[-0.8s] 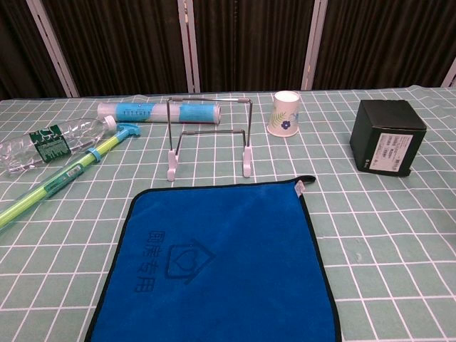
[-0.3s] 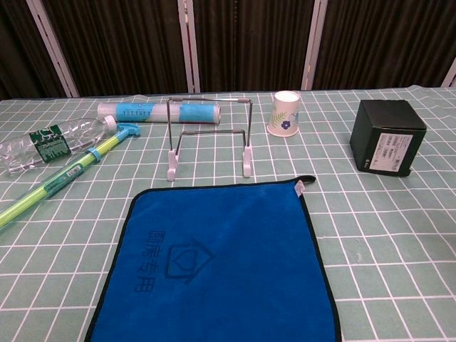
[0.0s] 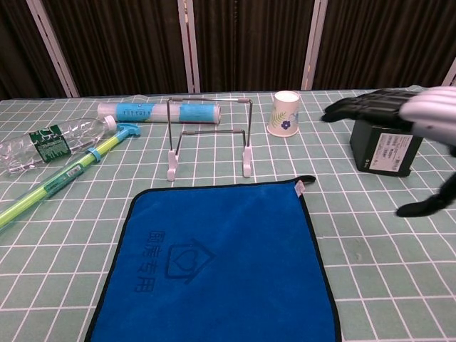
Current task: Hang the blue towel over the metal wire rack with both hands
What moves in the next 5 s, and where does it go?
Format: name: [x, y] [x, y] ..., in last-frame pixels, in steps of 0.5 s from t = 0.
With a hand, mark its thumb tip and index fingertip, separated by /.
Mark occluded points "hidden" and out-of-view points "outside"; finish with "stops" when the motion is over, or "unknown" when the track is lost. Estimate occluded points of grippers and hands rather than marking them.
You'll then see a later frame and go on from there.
left robot hand: outside outside outside outside outside outside [14, 235]/[52, 185] [76, 251]/[113, 207] [102, 261]/[139, 220] [116, 263]/[153, 225] [129, 262]/[160, 233]
right robot hand: [398, 212]/[323, 119] [316, 236]/[238, 180] [327, 249]/[247, 206] [324, 256]/[246, 217] [303, 254]/[236, 221] [286, 242]/[275, 244] [282, 235]/[273, 240] [283, 229]/[274, 235] stops

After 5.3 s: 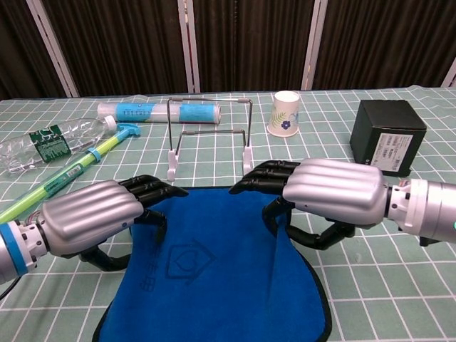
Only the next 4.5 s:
blue towel: [215, 266] [221, 262] [225, 179] [213, 95] [212, 81] [215, 101] [217, 119] [212, 131] stops
left robot hand: [135, 259]/[158, 242] [142, 233]/[160, 224] [141, 140]/[163, 125] [136, 62]/[155, 41] [132, 55]/[146, 35] [131, 85]/[142, 68] [138, 104]/[151, 87] [137, 120]/[157, 64] [92, 118]/[107, 41] outside
right robot hand: [285, 229]/[276, 236] [283, 210]/[273, 217] [274, 98]/[257, 98] [261, 14]/[242, 14] outside [289, 51]/[277, 43] [289, 76]/[276, 63] [287, 101]/[264, 65] [328, 100]/[296, 24] outside

